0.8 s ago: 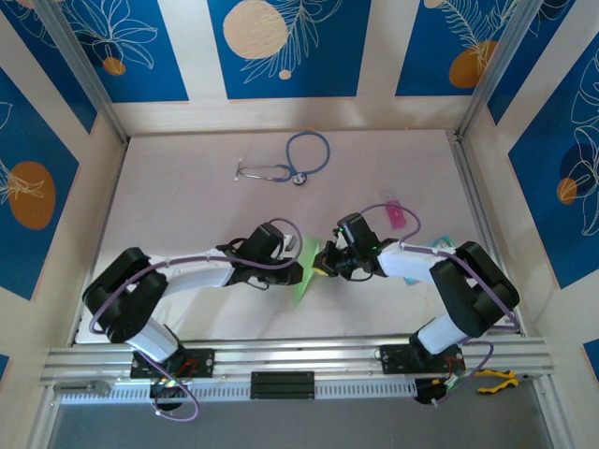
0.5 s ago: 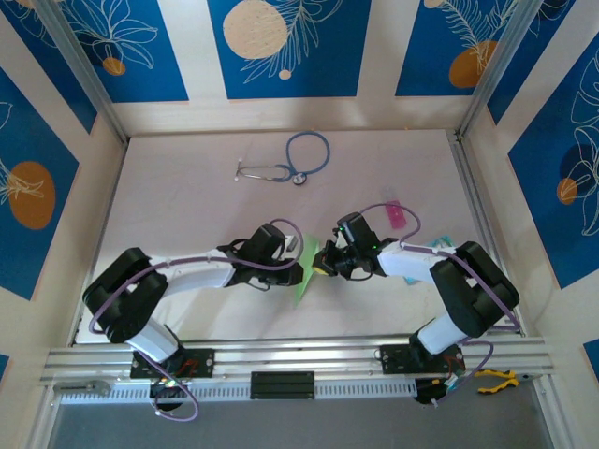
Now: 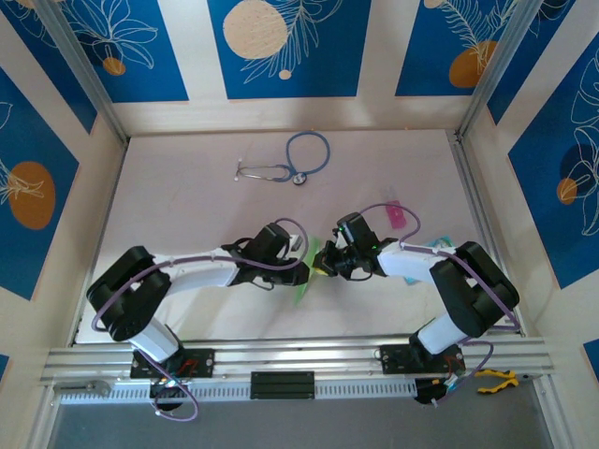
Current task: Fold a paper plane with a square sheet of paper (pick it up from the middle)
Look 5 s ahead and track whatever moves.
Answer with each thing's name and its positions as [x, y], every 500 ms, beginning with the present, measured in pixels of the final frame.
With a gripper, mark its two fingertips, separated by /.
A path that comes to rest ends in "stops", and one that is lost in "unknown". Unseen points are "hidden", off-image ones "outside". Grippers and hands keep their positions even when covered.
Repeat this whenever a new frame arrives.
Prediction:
green paper plane: [308, 267] [309, 268] [308, 267] [307, 266] [301, 263] [290, 260] [288, 259] [288, 260] [291, 260] [294, 260] [297, 260]
robot's left gripper: [300, 277]/[308, 278] [300, 277]/[307, 277] [299, 280]/[305, 280] [302, 281]/[304, 281] [291, 268]/[291, 268] [281, 269]/[282, 269] [280, 271]/[284, 271] [281, 274]/[285, 274] [285, 274]/[288, 274] stops

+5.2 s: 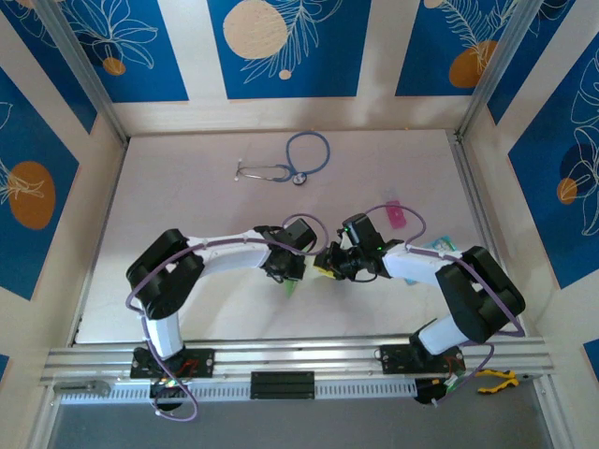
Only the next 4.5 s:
green paper plane: [298, 260] [297, 259] [296, 258] [295, 256] [301, 251] [300, 248] [295, 246] stops
robot's left gripper: [289, 274]/[294, 274] [290, 273]/[293, 274] [278, 271]/[285, 272] [278, 270]/[291, 271] [283, 262]/[298, 263] [284, 259]/[299, 259] [286, 253]/[301, 252] [259, 224]/[286, 224] [163, 232]/[197, 226] [174, 222]/[207, 223]
robot's right gripper: [316, 265]/[322, 269] [316, 265]/[322, 269] [322, 264]/[328, 268] [329, 264]/[335, 269] [335, 265]/[340, 269] [340, 262]/[345, 266] [345, 262]/[351, 267] [371, 228]/[385, 235] [386, 220]/[403, 221] [378, 213]/[408, 212]

